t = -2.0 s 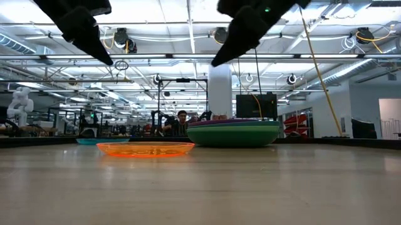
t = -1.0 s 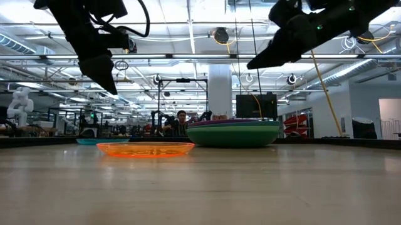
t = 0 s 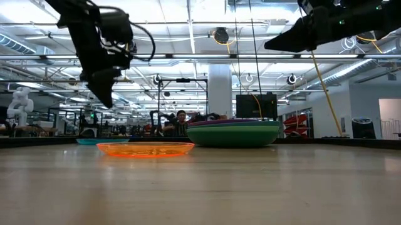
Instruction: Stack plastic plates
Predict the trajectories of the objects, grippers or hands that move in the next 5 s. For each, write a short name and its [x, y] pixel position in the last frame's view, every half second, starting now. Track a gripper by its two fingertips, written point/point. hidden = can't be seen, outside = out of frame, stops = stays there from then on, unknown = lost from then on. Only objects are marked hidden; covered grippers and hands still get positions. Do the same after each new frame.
translucent blue plate: [103, 141] [103, 141] [103, 141] [103, 141] [102, 141] [102, 141] [106, 137] [120, 128] [152, 112] [194, 90] [215, 91]
robot's left gripper: [109, 107]/[111, 108] [111, 133]/[113, 134] [111, 134]/[113, 135] [112, 135]/[112, 135] [109, 138]/[113, 139] [109, 145]/[113, 146] [112, 144]/[113, 144] [121, 125]/[121, 125] [146, 104]/[146, 104] [187, 68]/[187, 68] [217, 87]/[217, 87]
robot's right gripper: [265, 45]/[265, 46] [265, 45]/[265, 46] [265, 45]/[265, 46] [265, 45]/[265, 46] [265, 45]/[265, 46] [265, 46]/[264, 47] [265, 48]/[265, 49] [265, 48]/[265, 50] [267, 49]/[266, 52] [271, 48]/[269, 51] [279, 55]/[276, 59]

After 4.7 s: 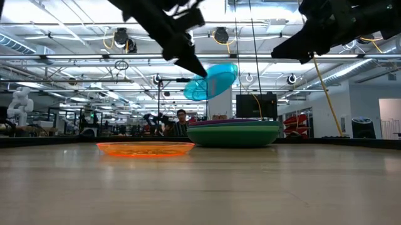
translucent blue plate: [211, 82] [217, 97] [221, 110] [221, 117] hidden hidden hidden hidden hidden hidden hidden
robot's left gripper: [205, 74]/[205, 74] [217, 93]/[217, 93] [219, 95]/[220, 96] [213, 100]/[213, 101] [205, 101]/[205, 101] [180, 61]/[179, 60] [151, 59]/[150, 58] [137, 68]/[134, 67] [130, 72]/[127, 72] stops
robot's right gripper: [274, 50]/[272, 54] [281, 53]/[278, 57] [281, 52]/[278, 57] [281, 52]/[278, 57] [280, 52]/[278, 58] [265, 41]/[264, 49] [303, 72]/[300, 79] outside outside outside outside

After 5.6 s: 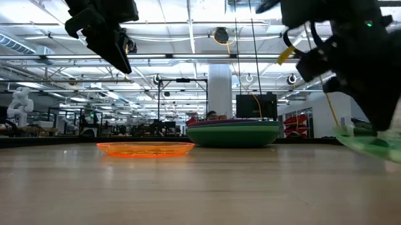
translucent green plate: [383, 144] [276, 97] [228, 83] [234, 106] hidden hidden hidden hidden hidden hidden hidden
robot's left gripper: [130, 73]/[127, 72] [129, 73]/[126, 72] [129, 73]/[126, 72] [130, 73]/[126, 72] [130, 73]/[126, 72] [130, 73]/[127, 72] [133, 73]/[130, 71] [128, 96]/[126, 95] [131, 97]/[130, 95] [140, 97]/[140, 95] [135, 130]/[135, 132]
robot's right gripper: [385, 130]/[385, 130] [290, 91]/[290, 91] [254, 83]/[254, 83] [256, 101]/[256, 101] [254, 104]/[258, 106] [249, 100]/[254, 102] [223, 103]/[223, 103] [198, 55]/[198, 55] [228, 22]/[228, 22] [263, 20]/[263, 20] [263, 20]/[263, 20]

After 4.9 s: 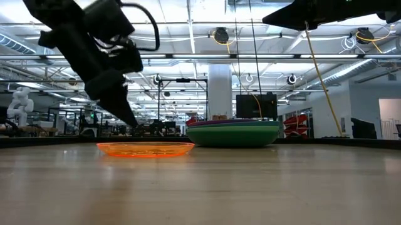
translucent orange plate: [145, 149] [146, 149] [146, 149] [145, 148] [148, 148] [153, 128] [172, 98] [200, 72] [214, 97] [216, 107] [216, 109]
robot's left gripper: [136, 122]/[137, 123] [136, 145]/[137, 148] [136, 147]/[138, 149] [138, 146]/[139, 147] [142, 144]/[142, 144] [141, 125]/[141, 125] [164, 77]/[164, 76] [181, 66]/[181, 66] [199, 88]/[199, 88] [202, 96]/[203, 96] [202, 96]/[204, 95]
robot's right gripper: [263, 20]/[263, 20] [263, 20]/[263, 20] [263, 21]/[263, 21] [263, 21]/[263, 21] [263, 21]/[263, 21] [263, 21]/[263, 21] [263, 20]/[263, 20] [263, 19]/[263, 19] [263, 20]/[263, 20] [264, 28]/[264, 28] [264, 27]/[264, 27]

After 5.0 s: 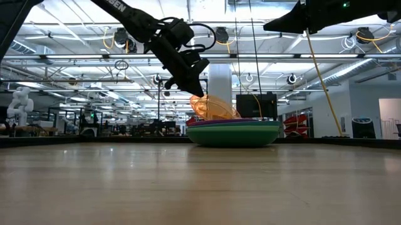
translucent orange plate: [216, 109] [218, 111] [216, 119] [216, 119] [216, 119] [219, 119] [222, 119] hidden hidden hidden hidden
robot's left gripper: [202, 96]/[204, 95] [204, 95]/[206, 94] [200, 99]/[206, 97] [181, 110]/[182, 112] [184, 121]/[187, 123] [187, 120]/[190, 122] [195, 115]/[199, 117] [197, 110]/[201, 111] [182, 83]/[183, 82] [143, 62]/[139, 59] [115, 60]/[111, 56]
robot's right gripper: [264, 27]/[264, 27] [264, 28]/[264, 28] [264, 28]/[264, 28] [265, 30]/[265, 30] [265, 33]/[265, 33] [265, 35]/[265, 35] [265, 35]/[265, 35] [267, 42]/[267, 42] [278, 31]/[278, 31] [295, 25]/[295, 25] [296, 34]/[296, 34]

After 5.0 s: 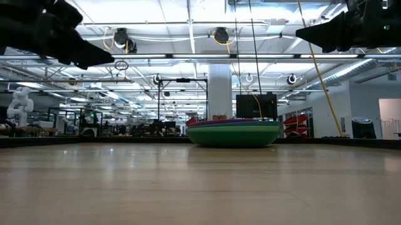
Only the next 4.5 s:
robot's left gripper: [115, 60]/[111, 56] [93, 47]/[93, 47] [90, 46]/[90, 46] [86, 45]/[85, 45] [88, 48]/[86, 47] stops
robot's right gripper: [296, 34]/[296, 34] [296, 38]/[296, 38] [305, 21]/[305, 21] [320, 12]/[320, 12] [315, 48]/[315, 48] [315, 56]/[315, 57] stops

